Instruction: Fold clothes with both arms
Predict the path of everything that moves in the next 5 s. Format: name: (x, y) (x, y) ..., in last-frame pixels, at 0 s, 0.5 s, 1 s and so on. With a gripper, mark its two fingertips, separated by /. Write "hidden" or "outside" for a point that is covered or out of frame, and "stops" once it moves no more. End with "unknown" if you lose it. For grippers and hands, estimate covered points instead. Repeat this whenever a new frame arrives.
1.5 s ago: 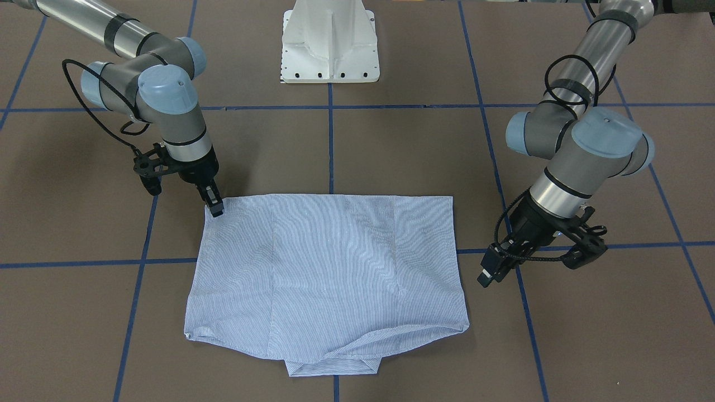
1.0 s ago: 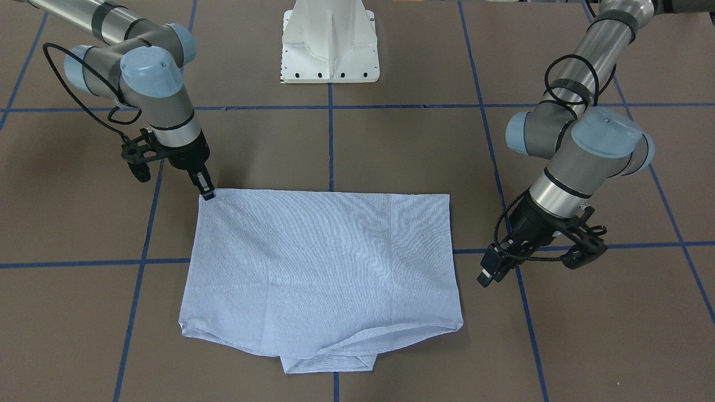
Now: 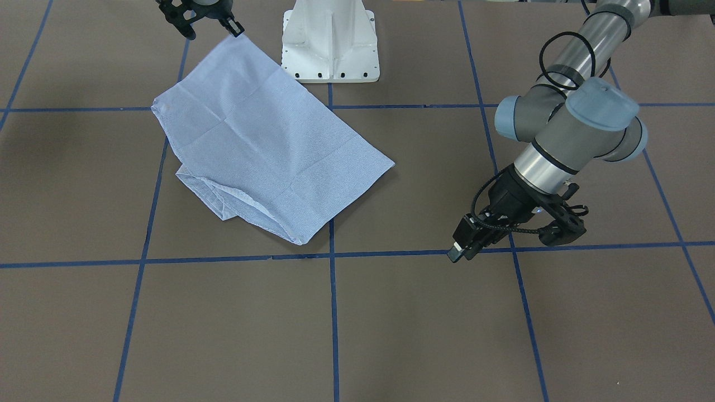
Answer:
light blue striped shirt: (267, 144) (267, 144) (267, 145) (267, 145) (267, 145) (269, 147) (281, 160) (312, 202) (335, 233) stops
robot's left gripper: (467, 261)/(454, 263) (435, 206)/(419, 207) (410, 163)/(393, 163) (400, 157)/(383, 158) (396, 163)/(381, 164) (387, 167)/(383, 167) (399, 204)/(399, 204) (424, 307)/(424, 307) (447, 341)/(429, 344) (480, 303)/(452, 303) (489, 278)/(462, 278)
robot's right gripper: (232, 33)/(231, 31) (237, 68)/(219, 45) (218, 152)/(192, 127) (194, 202)/(165, 178) (190, 222)/(163, 199) (186, 225)/(160, 201) (182, 225)/(156, 201) (181, 224)/(154, 200) (212, 203)/(187, 181) (274, 153)/(252, 135) (286, 136)/(268, 119)

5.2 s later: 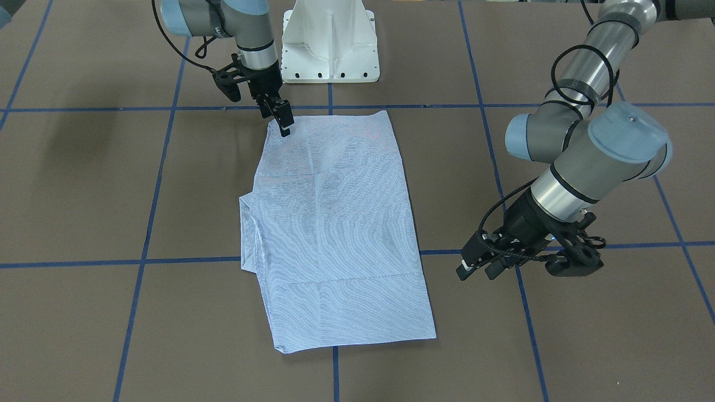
light blue striped shirt: (335, 233) (335, 233) (335, 232) (334, 230) (331, 224) (331, 223) (331, 223) (331, 219) (331, 209) (331, 202) (332, 220)
robot's left gripper: (488, 277)/(461, 277) (486, 276)/(459, 276) (483, 273)/(456, 274) (434, 211)/(412, 211) (398, 142)/(379, 143) (392, 116)/(376, 118) (389, 109)/(376, 111) (382, 109)/(380, 109) (386, 90)/(386, 90) (386, 86)/(386, 86) (393, 136)/(393, 136)
robot's right gripper: (286, 136)/(268, 119) (281, 136)/(267, 122) (274, 129)/(274, 129) (271, 122)/(271, 122) (273, 115)/(273, 114) (274, 113)/(273, 112) (274, 112)/(273, 112) (274, 111)/(274, 111) (273, 101)/(272, 101) (264, 97)/(264, 97) (260, 144)/(260, 144)

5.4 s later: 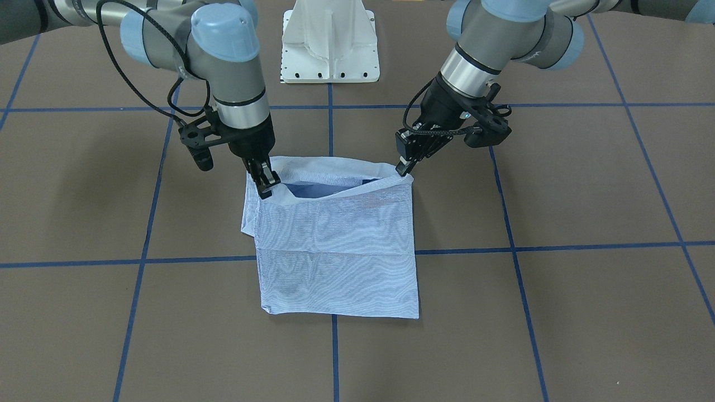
light blue striped shirt: (333, 237) (332, 248) (332, 258) (331, 265) stops
robot's left gripper: (401, 172)/(401, 172) (403, 224)/(403, 225) (405, 269)/(405, 269) (403, 295)/(403, 295) (416, 304)/(401, 310) (437, 291)/(416, 297) (464, 268)/(442, 269) (557, 247)/(519, 237) (681, 229)/(634, 212) outside outside
robot's right gripper: (265, 193)/(265, 192) (266, 240)/(266, 239) (269, 271)/(269, 270) (260, 290)/(259, 289) (268, 315)/(252, 296) (269, 299)/(241, 267) (247, 270)/(220, 242) (145, 270)/(115, 244) (7, 228)/outside outside outside

